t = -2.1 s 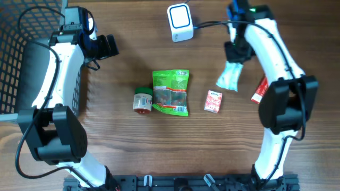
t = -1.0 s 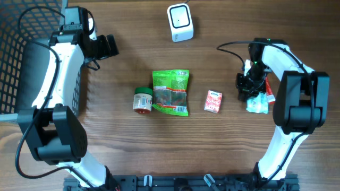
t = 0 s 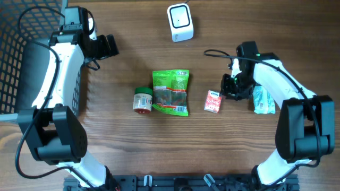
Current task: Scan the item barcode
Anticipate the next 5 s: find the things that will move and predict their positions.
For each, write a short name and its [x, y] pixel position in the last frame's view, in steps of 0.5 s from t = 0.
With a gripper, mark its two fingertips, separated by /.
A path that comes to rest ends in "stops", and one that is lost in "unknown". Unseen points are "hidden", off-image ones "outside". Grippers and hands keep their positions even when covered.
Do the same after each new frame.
small pink tissue pack: [213, 101] [217, 94] [221, 87] [216, 88] [214, 91] stops
right gripper: [222, 93]/[226, 97] [220, 87]/[224, 94] [217, 81]/[222, 91] [211, 83]/[217, 92] [208, 90]/[215, 87] [208, 97]/[215, 90] [209, 99]/[216, 91] [212, 99]/[218, 92] [227, 93]/[231, 87] [233, 92]/[235, 86] [225, 95]/[227, 89]

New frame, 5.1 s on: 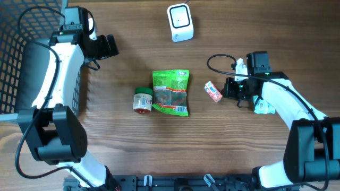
small pink tissue pack: [214, 92] [203, 99] [203, 99] [203, 99] [203, 99] [202, 99] [204, 97] [219, 83] [222, 82] [222, 84] [215, 82]
right gripper: [223, 95]/[225, 89] [215, 95]/[217, 91] [212, 94]/[215, 90] [211, 96]/[211, 89] [210, 99]/[208, 91] [207, 102]/[205, 97] [208, 96]/[207, 92] [223, 84]/[223, 81] [227, 83]/[227, 81] [228, 86]/[228, 84] [220, 85]/[220, 82]

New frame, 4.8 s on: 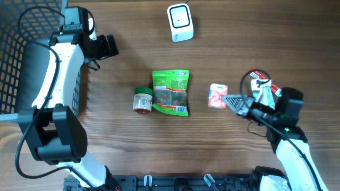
small pink tissue pack: [218, 96] [211, 60] hidden hidden [243, 92] stops
green snack bag: [171, 92] [171, 92] [171, 92] [171, 92] [171, 92] [171, 92] [180, 96] [189, 99] [193, 101] [194, 102] [195, 104]
right gripper: [223, 99]/[223, 96] [216, 64]/[216, 60] [174, 13]/[180, 12] [211, 42]/[212, 37] [240, 88]/[249, 90] [183, 84]/[183, 79] [193, 91]/[192, 84] [202, 98]/[202, 89] [203, 101]/[202, 92] [197, 101]/[197, 92] [193, 100]/[193, 93]

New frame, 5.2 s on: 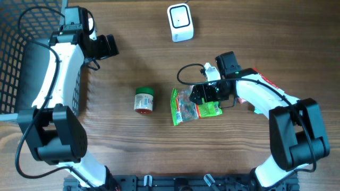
green snack bag: [195, 105] [188, 108] [202, 103] [207, 101] [207, 101] [207, 101] [207, 103] [206, 105] stops
left gripper: [112, 35]/[118, 54] [112, 35]/[118, 54] [112, 35]/[118, 54] [112, 35]/[118, 54] [112, 35]/[118, 54] [145, 42]/[153, 59] [180, 68]/[178, 79] [191, 102]/[171, 102] stops
right gripper: [192, 100]/[192, 94] [199, 105]/[199, 99] [211, 98]/[212, 93] [215, 95]/[216, 91] [214, 95]/[215, 91] [214, 96]/[215, 92] [212, 101]/[213, 96] [209, 106]/[211, 101] [214, 105]/[217, 96] [205, 110]/[206, 106] [198, 110]/[199, 106]

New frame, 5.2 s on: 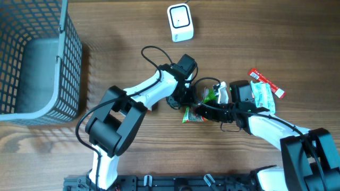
green snack bag: [202, 106] [209, 62] hidden hidden [240, 93] stops
jar with green lid: [143, 100] [143, 100] [143, 100] [143, 100] [143, 100] [143, 100] [143, 100] [146, 104] [164, 103] [186, 99] [196, 97]
left gripper: [192, 103]/[173, 103] [151, 64]/[150, 77] [131, 46]/[139, 65] stops
right gripper: [195, 110]/[196, 106] [207, 71]/[207, 67] [205, 30]/[203, 25] [181, 17]/[185, 14] [214, 72]/[216, 66] [195, 69]/[201, 54] [147, 87]/[151, 73] [139, 99]/[151, 95] [156, 97]/[172, 95] [176, 92]/[194, 90] [187, 92]/[202, 86]

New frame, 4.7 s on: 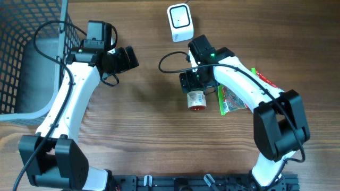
jar with green lid: [196, 98] [197, 96] [198, 95] [198, 93] [198, 92] [198, 95] [198, 96] hidden [174, 12] hidden [209, 93]
right gripper: [185, 90]/[205, 88] [188, 93]/[201, 85] [191, 96]/[197, 83] [192, 100]/[192, 83] [190, 104]/[185, 88] [190, 101]/[184, 88] [191, 103]/[183, 91] [179, 54]/[174, 37] [172, 28]/[171, 11] [189, 27]/[185, 6] [200, 99]/[198, 84]

